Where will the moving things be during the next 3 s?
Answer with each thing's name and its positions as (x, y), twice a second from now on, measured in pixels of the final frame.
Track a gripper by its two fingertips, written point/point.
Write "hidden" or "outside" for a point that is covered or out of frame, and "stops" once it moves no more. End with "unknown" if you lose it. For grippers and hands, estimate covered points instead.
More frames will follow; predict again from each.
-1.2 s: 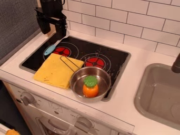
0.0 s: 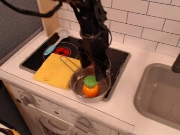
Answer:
orange toy with green top: (91, 87) (90, 87) (91, 79) (92, 61) (93, 42) (86, 38) (76, 39)
black robot gripper: (86, 67)/(100, 81) (86, 74)/(100, 86) (86, 72)/(100, 82) (87, 55)/(99, 62) (88, 37)/(98, 42) (81, 33)/(91, 38) (71, 35)/(81, 39)

